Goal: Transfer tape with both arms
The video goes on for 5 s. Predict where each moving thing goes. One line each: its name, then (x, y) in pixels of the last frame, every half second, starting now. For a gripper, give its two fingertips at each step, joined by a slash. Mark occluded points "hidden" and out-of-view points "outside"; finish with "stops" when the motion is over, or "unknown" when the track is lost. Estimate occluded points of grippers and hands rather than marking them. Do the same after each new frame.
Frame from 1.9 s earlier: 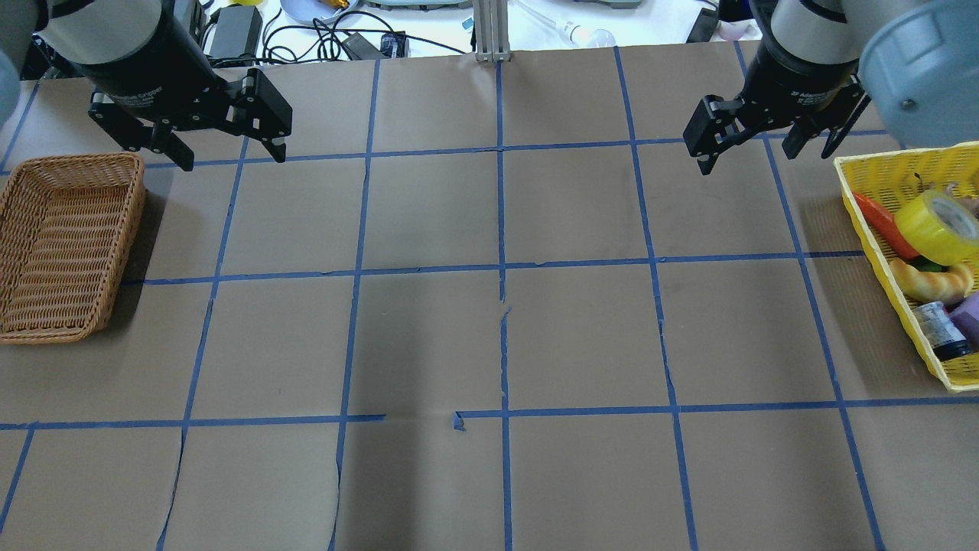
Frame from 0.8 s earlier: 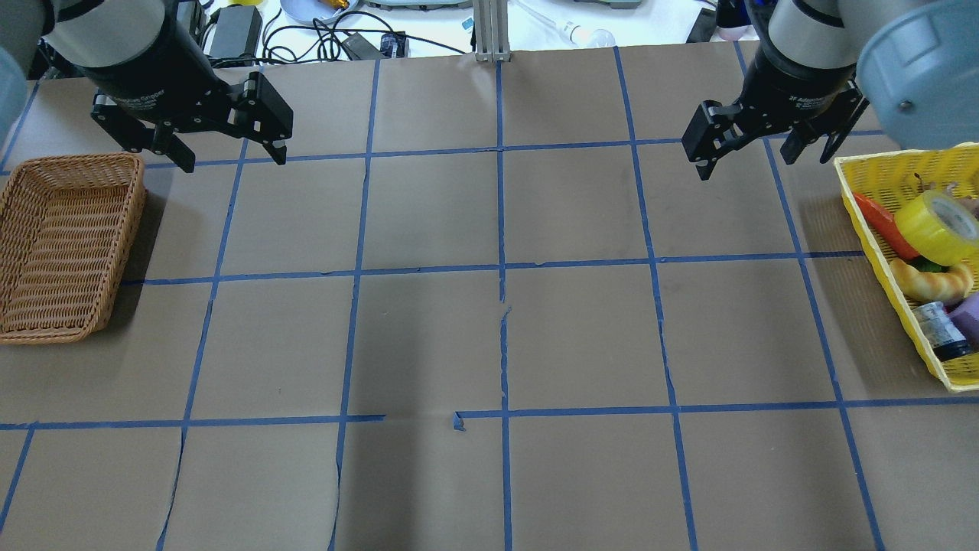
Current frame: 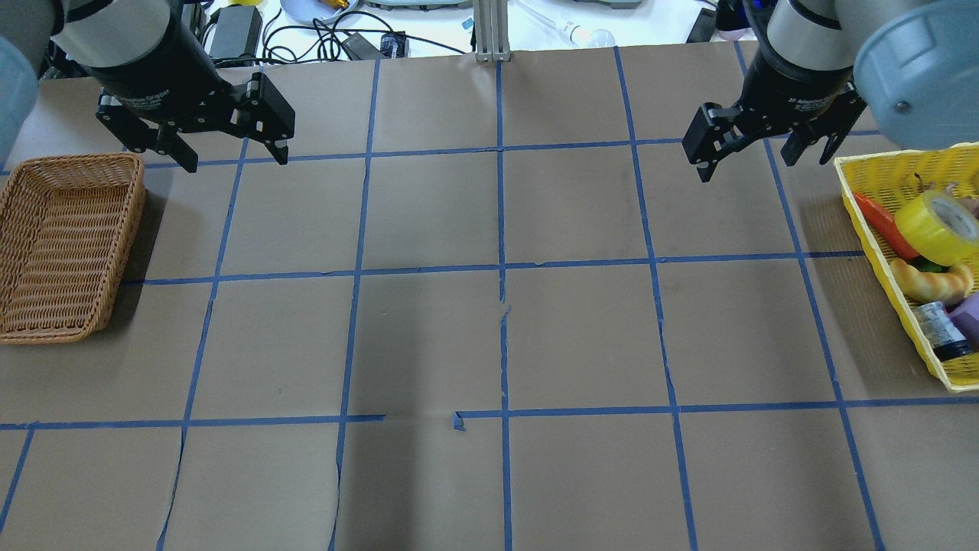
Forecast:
yellow tape roll: (939, 228) (939, 228) (939, 228) (939, 228) (939, 228) (939, 228) (942, 228) (944, 228) (956, 210) (924, 175) (702, 167)
robot's left gripper: (198, 165)/(282, 157) (186, 145)/(271, 137) (183, 135)/(269, 127) (192, 143)/(276, 135) stops
robot's right gripper: (705, 175)/(783, 160) (704, 178)/(782, 163) (702, 182)/(779, 168) (748, 165)/(827, 155) (897, 163)/(965, 154) (935, 190)/outside (920, 209)/(967, 200) (915, 218)/(949, 212) (941, 206)/(952, 204) (908, 160)/(923, 157) (667, 155)/(682, 155)

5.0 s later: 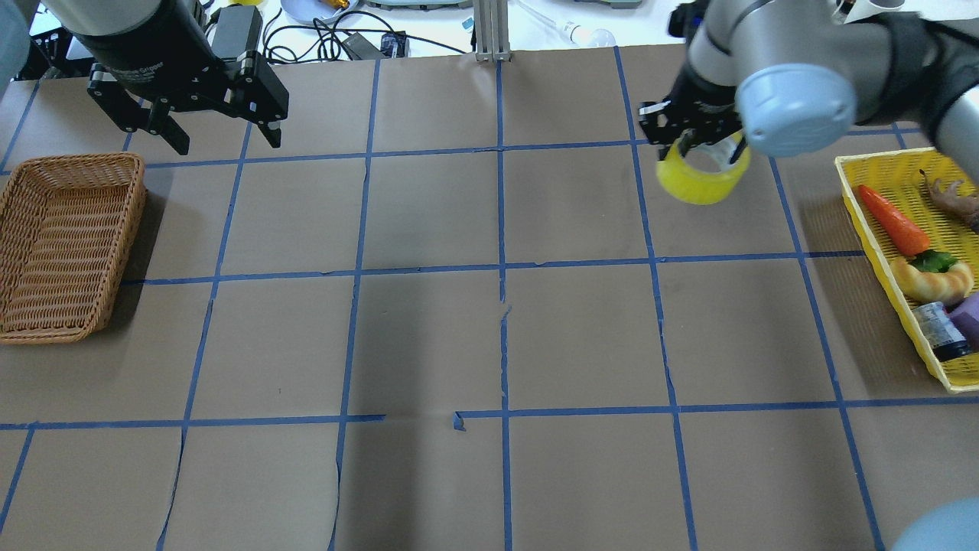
yellow tape roll: (702, 167) (591, 206) (509, 234) (495, 240) (494, 240) (494, 240) (494, 240) (494, 240) (494, 238) (489, 226) (390, 183)
robot's left gripper: (190, 148)/(275, 141) (188, 148)/(273, 141) (185, 147)/(270, 140) (183, 147)/(268, 140) (184, 147)/(269, 140) (261, 150)/(334, 143) (392, 184)/(453, 177) (431, 223)/(480, 215) (448, 240)/(488, 232) (460, 230)/(471, 228) (366, 180)/(379, 178)
robot's right gripper: (667, 155)/(682, 155) (524, 207)/(537, 209) (480, 220)/(492, 223) (467, 223)/(482, 227) (491, 161)/(545, 177) (659, 115)/(730, 120) (709, 124)/(787, 124) (710, 130)/(788, 130) stops

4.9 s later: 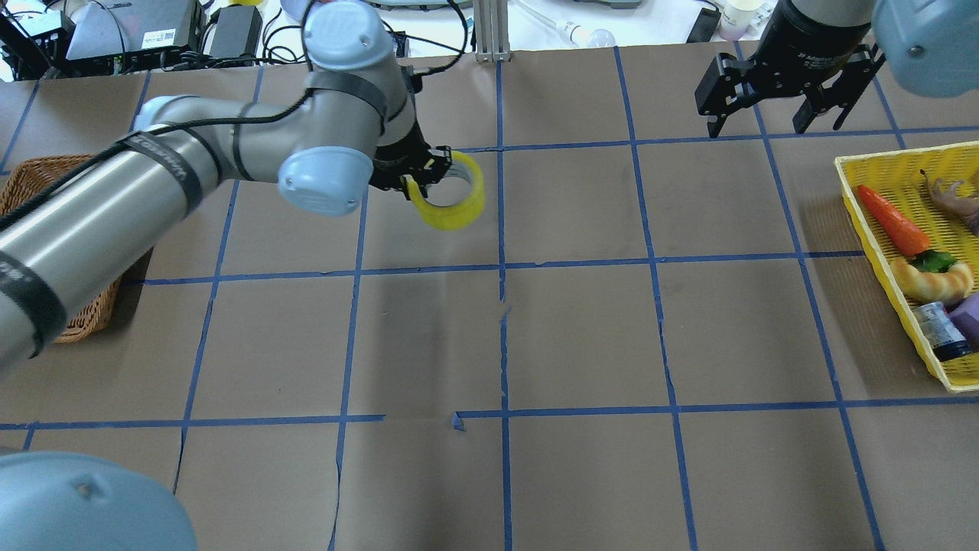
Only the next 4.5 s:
yellow tape roll: (447, 190) (241, 164) (94, 205) (33, 233) (49, 240) (66, 248) stops
robot's left gripper: (412, 195)/(424, 193) (209, 157)/(223, 157) (3, 208)/(16, 209) (2, 227)/(13, 229) (31, 237)/(42, 239) (5, 220)/(43, 226) (57, 166)/(109, 168) (176, 154)/(245, 142) (225, 168)/(305, 155) (221, 176)/(305, 163)
robot's right gripper: (715, 131)/(794, 127) (716, 131)/(795, 128) (715, 132)/(795, 128) (716, 133)/(795, 129) (717, 136)/(797, 132) (683, 150)/(762, 140) (701, 143)/(786, 129) (702, 144)/(789, 131) (672, 153)/(756, 146) (672, 161)/(756, 155)

